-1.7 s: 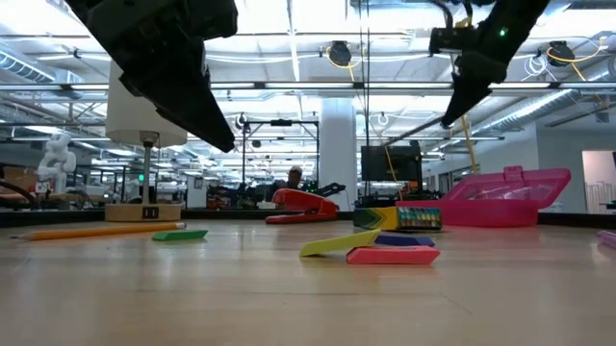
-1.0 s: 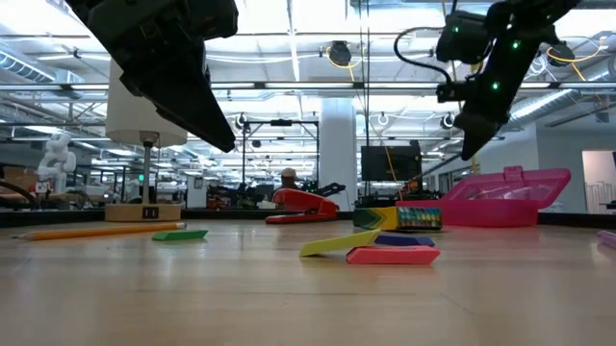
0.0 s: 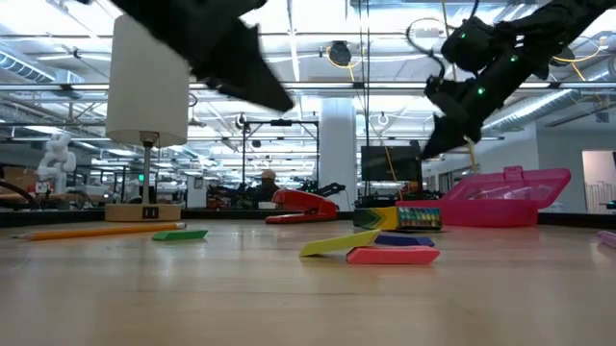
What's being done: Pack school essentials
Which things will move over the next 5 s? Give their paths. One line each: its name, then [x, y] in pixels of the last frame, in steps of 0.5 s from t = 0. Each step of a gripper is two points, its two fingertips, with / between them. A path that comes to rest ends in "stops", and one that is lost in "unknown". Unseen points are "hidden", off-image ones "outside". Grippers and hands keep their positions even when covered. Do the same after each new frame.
dark gray pencil: [404, 167] [386, 85] [369, 19] [358, 16] [346, 13] [353, 5] [354, 27] [311, 70] [305, 81] [299, 93] [307, 99]
robot's left gripper: [287, 109]/[295, 106] [344, 66]/[353, 57] [365, 40]/[375, 28] [368, 16]/[374, 4] [369, 22]/[375, 11] [371, 19]/[374, 13] [363, 33]/[363, 31] [314, 97]/[315, 97] [302, 113]/[302, 113] [298, 113]/[298, 114] [294, 115]/[294, 117]
robot's right gripper: [424, 154]/[425, 154] [396, 83]/[396, 84] [401, 42]/[400, 44] [391, 35]/[391, 36] [372, 46]/[371, 47] [374, 34]/[374, 35] [375, 65]/[372, 81] [367, 49]/[371, 58] [338, 11]/[344, 18] [305, 47]/[311, 47] [311, 54]/[312, 53]

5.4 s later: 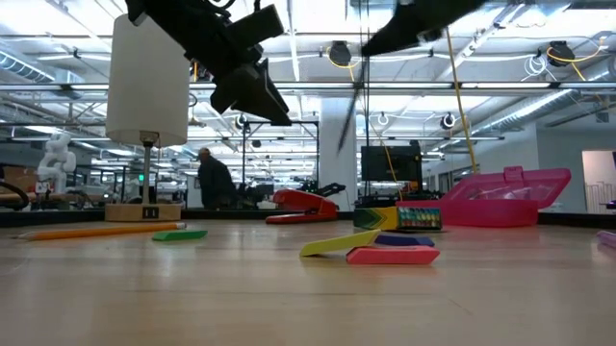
dark gray pencil: [353, 104] [412, 113] [440, 143] [447, 167] hidden hidden hidden hidden hidden hidden hidden
robot's left gripper: [288, 112]/[288, 121] [289, 110]/[290, 120] [298, 104]/[300, 111] [299, 103]/[301, 110] [301, 101]/[303, 108] [301, 101]/[303, 108] [298, 106]/[300, 112] [225, 163]/[232, 166] [142, 180]/[156, 181] [78, 220]/[90, 224] [63, 241]/[76, 244]
robot's right gripper: [365, 53]/[365, 53] [442, 59]/[442, 60] [461, 110]/[462, 110] [463, 141]/[464, 141] [465, 150]/[467, 150] [461, 155]/[464, 155] [441, 144]/[443, 145] [414, 110]/[415, 111] [416, 105]/[416, 108] [413, 92]/[413, 95] [410, 86]/[410, 89]

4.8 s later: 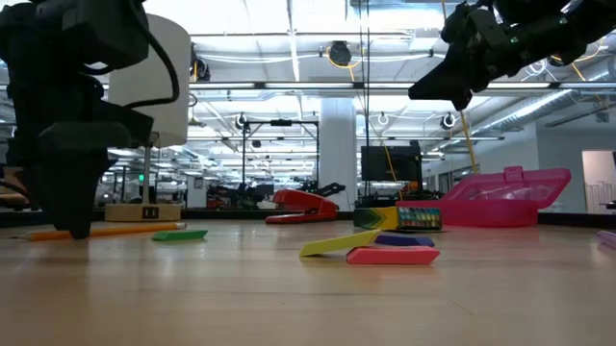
orange pencil: [100, 232] [100, 232] [115, 232] [121, 230] [138, 223] [185, 200] [206, 223] [215, 250] [218, 254] [218, 254] [225, 251]
robot's left gripper: [66, 238]/[79, 242] [66, 242]/[74, 244] [72, 242]/[73, 243] [79, 237]/[79, 237] [92, 231]/[92, 232] [156, 190]/[156, 190] [178, 174]/[177, 174] [177, 169]/[173, 168] [188, 152]/[183, 152] [193, 149]/[188, 149] [195, 148]/[190, 148]
robot's right gripper: [412, 90]/[412, 93] [410, 85]/[410, 88] [410, 85]/[410, 88] [404, 107]/[404, 110] [375, 124]/[375, 126] [337, 121]/[335, 126] [324, 133]/[319, 138] [350, 204]/[334, 205] [364, 215]/[343, 211] [369, 223]/[350, 220] [358, 254]/[354, 253]

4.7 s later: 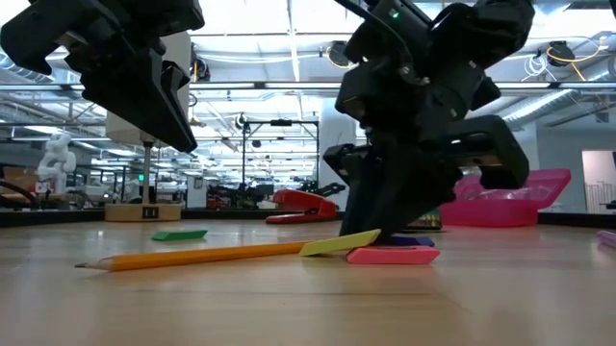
orange pencil: [218, 254] [230, 249] [243, 229] [300, 175] [372, 135] [416, 153] [444, 179] [456, 189] [471, 188] [483, 187] hidden
robot's left gripper: [194, 148]/[190, 148] [195, 148]/[190, 148] [198, 147]/[193, 147] [206, 143]/[204, 145] [210, 140]/[210, 141] [217, 137]/[218, 139] [227, 134]/[228, 135] stops
robot's right gripper: [368, 248]/[353, 244] [357, 254]/[355, 253] [355, 221]/[353, 221] [391, 164]/[389, 165] [434, 118]/[433, 118] [462, 141]/[463, 140] [487, 162]/[488, 161] [500, 170]/[501, 169] [512, 169]/[513, 169] [510, 170]/[511, 169] [514, 183]/[516, 181]

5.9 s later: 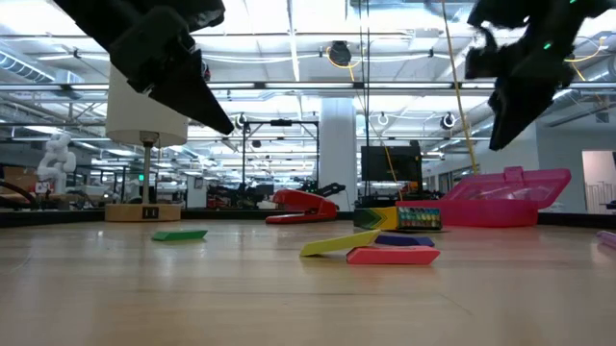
light purple pen: [609, 239] [609, 239] [609, 239] [608, 241] [606, 245] [596, 244] [561, 203] [511, 174] [475, 157] [468, 156] [478, 176]
robot's left gripper: [233, 130]/[233, 131] [244, 126]/[245, 127] [249, 134]/[251, 134] [251, 136]/[253, 136] [251, 137]/[253, 137] [251, 137]/[253, 137] [256, 133]/[258, 133] [255, 129]/[257, 129] [255, 127]/[257, 127] [256, 124]/[258, 123] [261, 118]/[264, 116]
robot's right gripper: [498, 144]/[494, 146] [607, 144]/[575, 150] outside/[568, 183] outside/[578, 214] outside/[607, 246] outside [588, 197]/[580, 198] [525, 169]/[521, 171] [479, 154]/[478, 154] [478, 153]/[479, 153] [486, 172]/[487, 171]

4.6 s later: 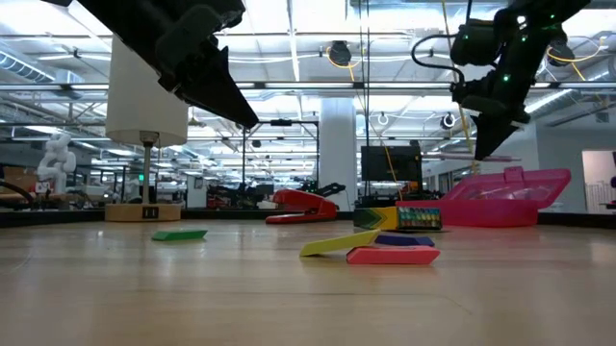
light purple pen: [469, 158] [480, 181] [475, 197] hidden hidden hidden hidden hidden hidden hidden hidden
robot's right gripper: [480, 154]/[481, 154] [485, 177]/[486, 177] [481, 192]/[482, 192] [480, 191]/[486, 189] [471, 140]/[474, 143] [606, 96]/[581, 110] outside outside outside outside outside

